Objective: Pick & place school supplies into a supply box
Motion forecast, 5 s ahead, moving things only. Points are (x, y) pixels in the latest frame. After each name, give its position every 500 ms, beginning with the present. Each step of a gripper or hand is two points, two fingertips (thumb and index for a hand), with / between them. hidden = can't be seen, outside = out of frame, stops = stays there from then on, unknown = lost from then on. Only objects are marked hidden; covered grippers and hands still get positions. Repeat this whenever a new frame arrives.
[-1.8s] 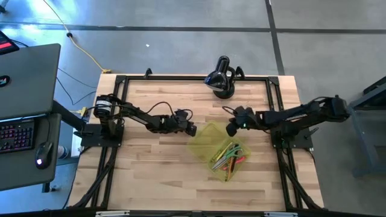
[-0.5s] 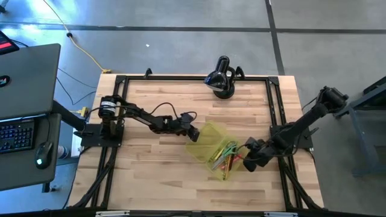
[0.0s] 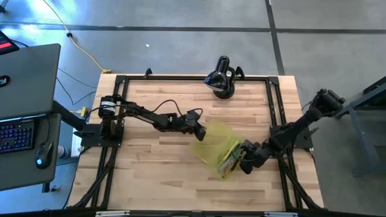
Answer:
translucent green supply box: (217, 149) (217, 150) (218, 149) (218, 148) (218, 147) (215, 147) (215, 148) (214, 150) (213, 152) (212, 151) (203, 148)
robot's left gripper: (206, 130)/(206, 130) (201, 129)/(201, 129) (204, 125)/(204, 126) (210, 128)/(210, 129) (211, 130)/(211, 131) (213, 138)/(213, 138) (220, 143)/(220, 143) (219, 144)/(219, 145) (220, 135)/(220, 135) (207, 127)/(208, 127) (203, 128)/(203, 128)
robot's right gripper: (241, 163)/(241, 163) (241, 164)/(241, 164) (241, 160)/(241, 160) (238, 155)/(238, 155) (233, 152)/(233, 152) (228, 146)/(228, 146) (231, 147)/(231, 147) (236, 145)/(236, 145) (230, 152)/(230, 152) (226, 163)/(226, 163) (211, 169)/(211, 169)

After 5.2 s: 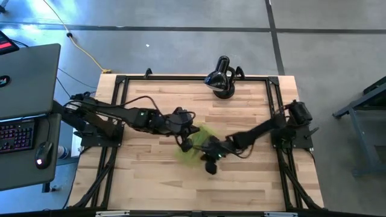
translucent green supply box: (197, 146) (189, 139) (190, 139) (190, 138) (187, 137) (183, 138) stops
robot's left gripper: (200, 129)/(200, 130) (175, 141)/(175, 141) (191, 165)/(191, 165) (186, 160)/(186, 161) (176, 154)/(176, 154) (172, 152)/(172, 152) (165, 135)/(165, 135) (141, 120)/(141, 120) (138, 120)/(138, 120) (141, 133)/(141, 133) (131, 160)/(131, 160)
robot's right gripper: (201, 159)/(201, 159) (187, 147)/(187, 147) (194, 121)/(194, 121) (197, 114)/(197, 114) (202, 125)/(202, 125) (202, 130)/(202, 130) (211, 118)/(211, 118) (239, 126)/(239, 126) (245, 131)/(245, 131) (243, 123)/(243, 123) (243, 119)/(243, 119)

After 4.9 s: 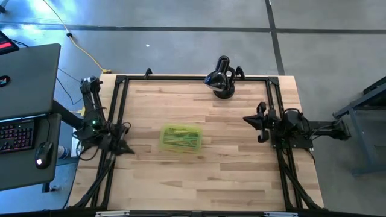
gloved human hand: outside outside outside outside outside outside outside outside (42, 165)/(38, 149) (47, 163)/(43, 147) (50, 162)/(46, 146)
robot's left gripper: (135, 153)/(135, 154) (130, 160)/(130, 160) (132, 154)/(132, 155) (138, 153)/(138, 153) (140, 149)/(139, 151) (140, 149)/(139, 152) (139, 156)/(138, 159) (143, 152)/(141, 155) stops

